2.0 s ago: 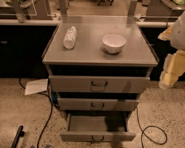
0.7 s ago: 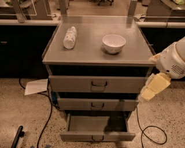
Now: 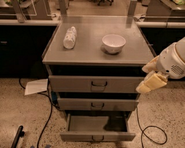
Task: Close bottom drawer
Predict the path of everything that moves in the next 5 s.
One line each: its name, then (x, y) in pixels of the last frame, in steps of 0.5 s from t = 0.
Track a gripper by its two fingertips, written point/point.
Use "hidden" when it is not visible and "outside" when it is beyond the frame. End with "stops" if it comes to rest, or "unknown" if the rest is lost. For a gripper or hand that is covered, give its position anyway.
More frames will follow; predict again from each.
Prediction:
robot gripper with yellow fingers: (138, 90)/(143, 69) (139, 83)/(141, 76) (139, 81)/(140, 79) (134, 95)/(134, 93) (122, 109)/(123, 107) (123, 106)/(124, 104) (123, 109)/(124, 108) (122, 120)/(123, 118) (119, 129)/(120, 127) (119, 130)/(120, 128) (120, 134)/(120, 131)

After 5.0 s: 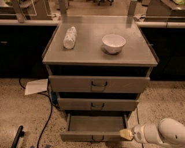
robot gripper with yellow fingers: (120, 134)/(120, 131) (119, 136)/(119, 134) (118, 139)/(118, 137) (118, 142)/(118, 140) (119, 145)/(119, 143) (118, 145)/(119, 143) (118, 145)/(118, 143) (117, 144)/(117, 142) (117, 143)/(117, 141) (116, 141)/(117, 138) (116, 140)/(117, 138)

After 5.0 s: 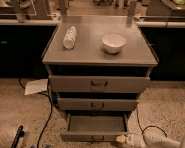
gray drawer with black handle: (98, 127) (98, 127) (98, 127) (98, 127) (98, 124) (98, 121) (97, 117) (97, 115) (97, 113) stops
robot gripper with yellow fingers: (116, 140)/(117, 138) (116, 141)/(117, 139) (116, 140)/(116, 138) (115, 138)/(115, 137) (114, 135)/(114, 133) (113, 131)/(114, 129) (113, 127)/(114, 126) (113, 125)/(114, 123) (113, 122)/(114, 120) stops

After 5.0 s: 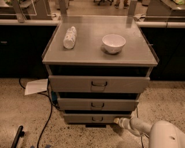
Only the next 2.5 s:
robot gripper with yellow fingers: (114, 121)/(114, 120) (115, 123)/(116, 122) (117, 125)/(118, 124) (118, 126)/(118, 125) (117, 126)/(117, 124) (116, 125)/(116, 124)

